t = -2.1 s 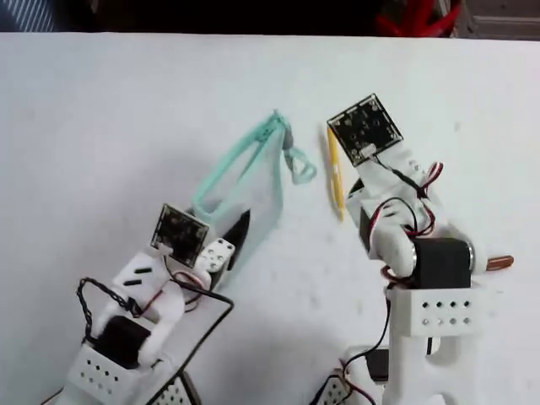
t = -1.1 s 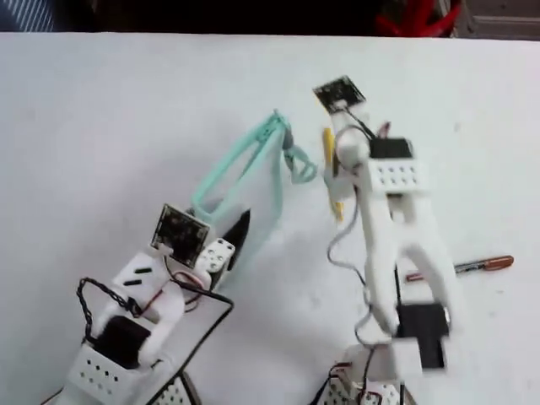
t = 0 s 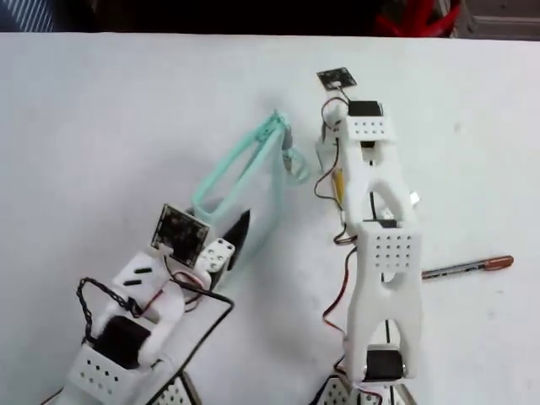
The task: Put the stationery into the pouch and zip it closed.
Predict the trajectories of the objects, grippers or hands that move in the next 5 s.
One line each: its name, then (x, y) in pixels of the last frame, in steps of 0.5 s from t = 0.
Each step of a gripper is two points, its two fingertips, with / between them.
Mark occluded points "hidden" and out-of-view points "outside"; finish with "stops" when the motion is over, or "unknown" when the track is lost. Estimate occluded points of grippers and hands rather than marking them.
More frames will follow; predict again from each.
yellow pen: (337, 174) (339, 175) (341, 175) (341, 175) (341, 137) (265, 108) (231, 102) (238, 122) (262, 163) (258, 170) (254, 165)
left gripper: (206, 208)/(250, 209) (206, 208)/(250, 209) (206, 208)/(250, 209) (206, 208)/(250, 209) (207, 207)/(251, 210) (211, 203)/(255, 212) (211, 203)/(254, 212) (211, 203)/(254, 212) (214, 201)/(255, 213) stops
right gripper: (327, 167)/(352, 159) (331, 167)/(351, 162) (336, 166)/(347, 165) (336, 163)/(347, 162) (333, 141)/(347, 136) (252, 111)/(271, 101) (220, 105)/(236, 97) (228, 127)/(245, 121) (250, 145)/(282, 137) (278, 136)/(322, 131) (257, 136)/(301, 126)

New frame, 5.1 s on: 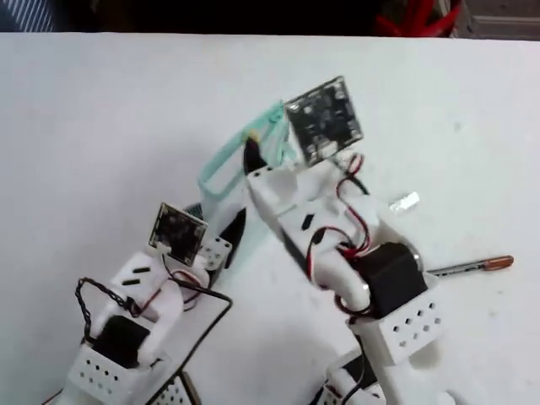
right gripper: (251, 137)/(294, 125) (249, 128)/(270, 123) (252, 132)/(268, 127) (255, 138)/(271, 133) (259, 145)/(273, 139) (255, 148)/(269, 142) (250, 151)/(265, 144) (245, 152)/(260, 144) (240, 152)/(254, 144) (246, 152)/(260, 144) (254, 152)/(268, 144)

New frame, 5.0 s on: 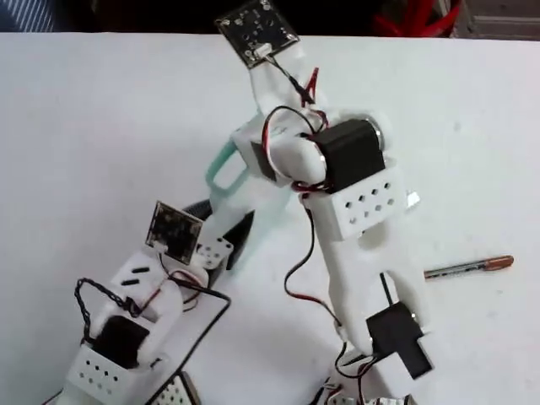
white eraser with barcode: (398, 207) (398, 207) (398, 207) (398, 207) (398, 207) (398, 207) (398, 207) (398, 207) hidden hidden (359, 158)
right gripper: (254, 152)/(268, 144) (253, 166)/(268, 157) (249, 162)/(266, 154) (291, 157)/(310, 152) (394, 171)/(413, 170) (419, 206)/(443, 210) (407, 204)/(432, 209) (395, 202)/(421, 209) (404, 200)/(420, 208) (408, 163)/(425, 167) (351, 171)/(370, 168)

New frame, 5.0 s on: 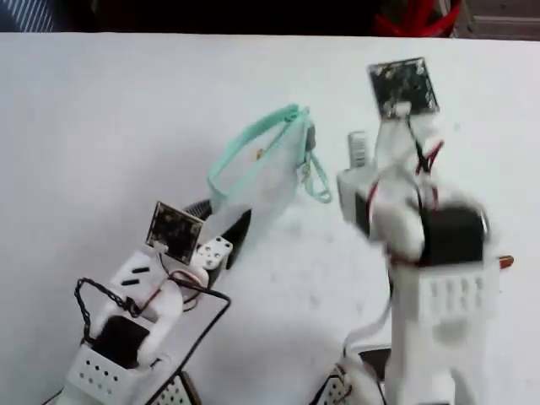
translucent pouch with mint zipper: (257, 179) (257, 179) (257, 179) (256, 180) (256, 180) (255, 179) (255, 178) (253, 177) (245, 172) stops
white eraser with barcode: (359, 158) (293, 140) (237, 126) (231, 135) (229, 139) hidden hidden hidden hidden hidden hidden
left gripper: (215, 197)/(251, 208) (215, 197)/(251, 208) (215, 197)/(251, 209) (215, 198)/(250, 210) (215, 198)/(250, 210) (215, 197)/(251, 209) (214, 197)/(251, 208) (213, 197)/(249, 207) (204, 195)/(242, 203) stops
right gripper: (351, 171)/(370, 168) (285, 153)/(306, 145) (230, 139)/(253, 129) (225, 148)/(249, 137) (231, 156)/(266, 141) (245, 149)/(274, 136) (265, 137)/(273, 132) (320, 162)/(327, 159) (289, 225)/(297, 220) (258, 275)/(265, 269) (257, 279)/(264, 274)

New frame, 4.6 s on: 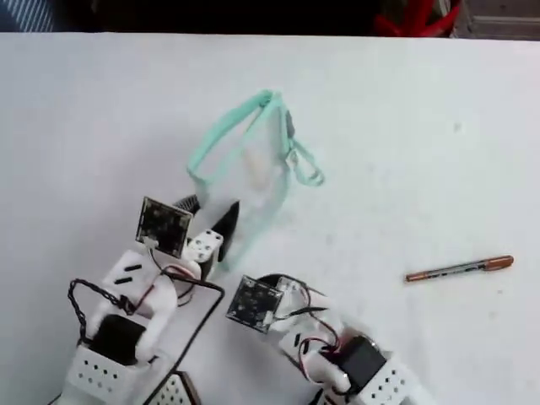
right gripper: (251, 283)/(258, 278) (258, 278)/(266, 273) (260, 275)/(267, 271) (286, 263)/(294, 259) (350, 228)/(360, 227) (360, 226)/(370, 226) (383, 233)/(397, 234) (413, 242)/(435, 248) (431, 253)/(456, 266) (431, 255)/(456, 271) (434, 255)/(458, 271)

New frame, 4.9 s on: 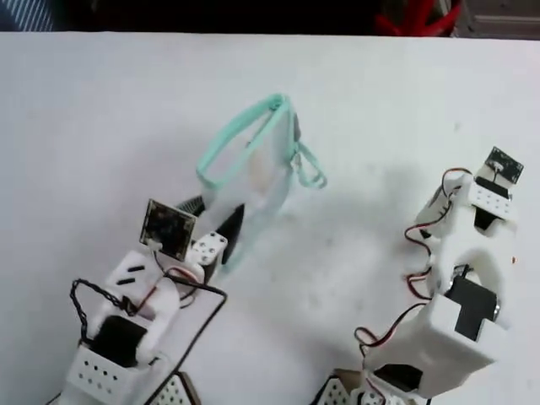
brown-capped marker: (460, 268) (460, 268) (462, 272) (465, 277) (459, 251) (443, 201) (382, 131) (273, 83) (260, 111) (248, 139) (240, 156)
right gripper: (431, 255)/(456, 271) (443, 253)/(466, 272) (462, 259)/(478, 275) (483, 266)/(490, 279) (472, 232)/(481, 241) (451, 175)/(463, 180) (377, 100)/(394, 100) (262, 52)/(283, 45) (248, 86)/(268, 79) (234, 119)/(253, 114) (226, 139)/(244, 134)

